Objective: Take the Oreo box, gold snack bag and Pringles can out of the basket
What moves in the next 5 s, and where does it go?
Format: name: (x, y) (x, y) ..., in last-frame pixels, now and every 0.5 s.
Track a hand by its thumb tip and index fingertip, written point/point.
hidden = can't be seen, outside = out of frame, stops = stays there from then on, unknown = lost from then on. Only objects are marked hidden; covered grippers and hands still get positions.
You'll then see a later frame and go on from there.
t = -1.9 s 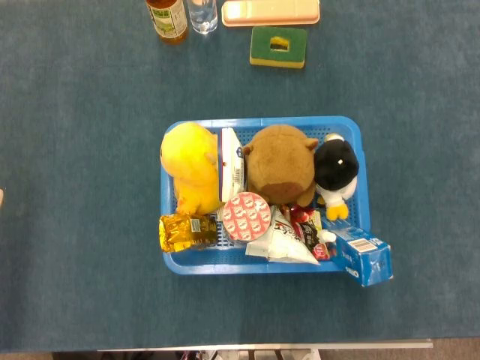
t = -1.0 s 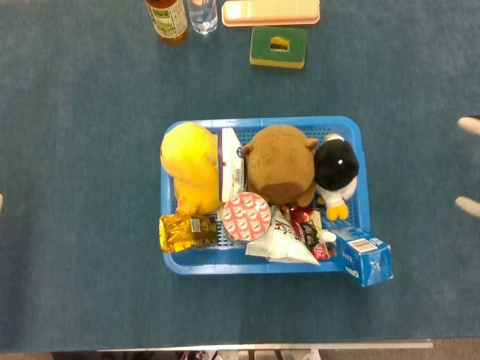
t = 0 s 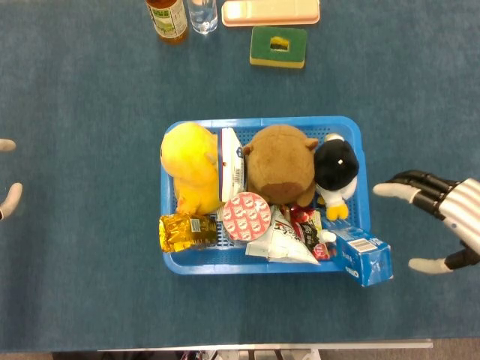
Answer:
blue Oreo box: (359, 252) (359, 252) (359, 252) (359, 252) (356, 254) (355, 255) (355, 255) (347, 236) (349, 232) (350, 224) (366, 210)
left robot hand: (18, 186)/(13, 145) (17, 183)/(13, 142) (17, 182)/(12, 141) (16, 184)/(10, 143) (10, 188)/(3, 148) (11, 188)/(3, 148) (7, 191)/(0, 150) (7, 192)/(0, 152) (9, 191)/(1, 152) stops
right robot hand: (411, 263)/(375, 190) (405, 279)/(358, 209) (398, 285)/(345, 221) (390, 285)/(336, 223) (379, 289)/(322, 230) (379, 295)/(317, 236) (376, 292)/(317, 232) (367, 268)/(319, 213) (365, 256)/(338, 217) (366, 242)/(348, 204) (389, 229)/(375, 187)

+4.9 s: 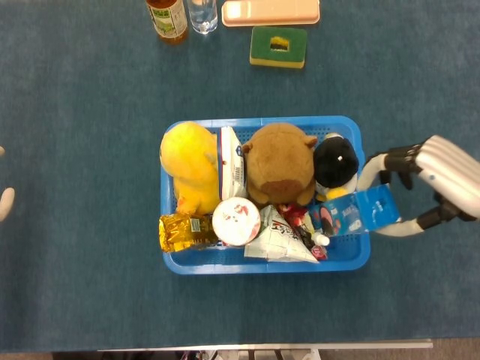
blue Oreo box: (355, 211) (410, 204) (453, 212) (466, 237) (460, 245) stops
red spouted pouch: (305, 233) (316, 230) (323, 229) stops
left robot hand: (11, 191)/(2, 151) (16, 188)/(8, 147) (23, 184)/(17, 143) (32, 180)/(28, 139) (45, 178)/(41, 136) (94, 195)/(98, 147) (127, 213)/(143, 166) (158, 230)/(186, 183) (171, 237)/(204, 188) (160, 252)/(186, 192) (169, 261)/(195, 192)
right robot hand: (377, 229)/(361, 188) (440, 228)/(430, 180) (478, 227)/(472, 175) outside outside outside outside outside outside outside outside

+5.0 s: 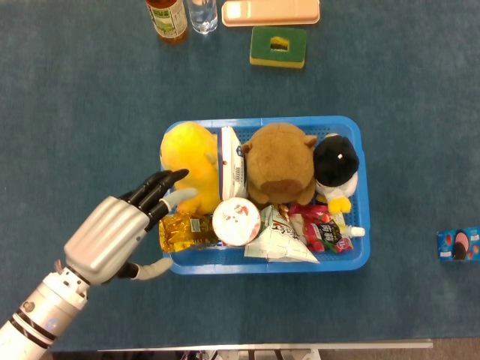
gold snack bag: (188, 232) (188, 232) (188, 232) (188, 232) (188, 232) (188, 231) (187, 230) (185, 228) (176, 221) (143, 201) (100, 185)
left robot hand: (169, 261)/(195, 192) (180, 262)/(206, 192) (189, 262)/(214, 190) (186, 256)/(209, 185) (184, 255)/(205, 188) (183, 253)/(202, 198) (184, 247)/(197, 205) (185, 240)/(192, 209) (171, 226)/(178, 200) (134, 201)/(144, 178) (92, 192)/(99, 155)

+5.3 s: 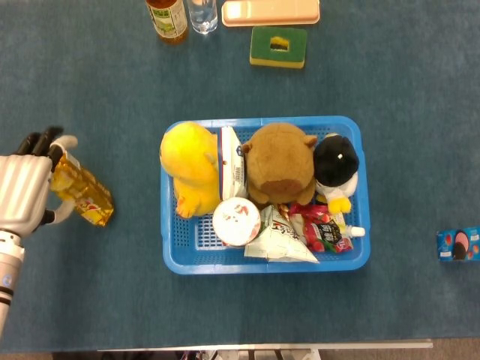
gold snack bag: (81, 188) (72, 148) stops
left robot hand: (72, 202)/(75, 142) (90, 194)/(79, 103) (129, 216)/(133, 128) (158, 238)/(184, 160) (182, 241)/(222, 173) (197, 249)/(246, 190) (211, 254)/(263, 206) (218, 252)/(271, 209) (220, 250)/(272, 209) (221, 246)/(269, 208) (221, 241)/(264, 207)

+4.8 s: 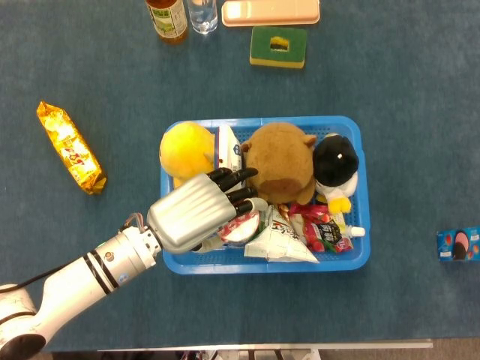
gold snack bag: (72, 148) (72, 148) (72, 148) (72, 148) (72, 148) (72, 148) (72, 148) (68, 146) (59, 140) stops
green Pringles can: (236, 220) (233, 220) (221, 215) (184, 202) (151, 195) (131, 191) (116, 189) (71, 189) (73, 203) (83, 204) (81, 204)
left robot hand: (222, 241)/(265, 208) (218, 240)/(262, 206) (199, 231)/(244, 200) (147, 216)/(178, 173) (105, 207)/(127, 159) (82, 204)/(100, 154) (66, 203)/(78, 151) (46, 209)/(53, 157) (57, 222)/(67, 169) (71, 221)/(87, 157) (70, 214)/(81, 139)

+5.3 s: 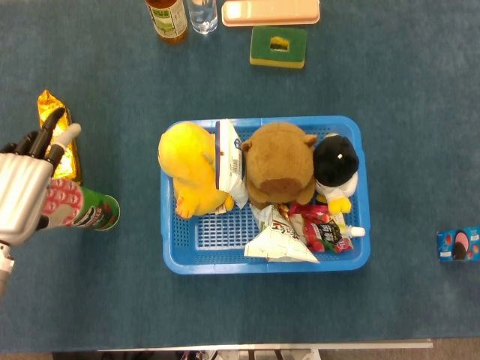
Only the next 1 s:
left robot hand: (70, 211)/(78, 128) (51, 177)/(51, 107) (35, 157)/(26, 99)

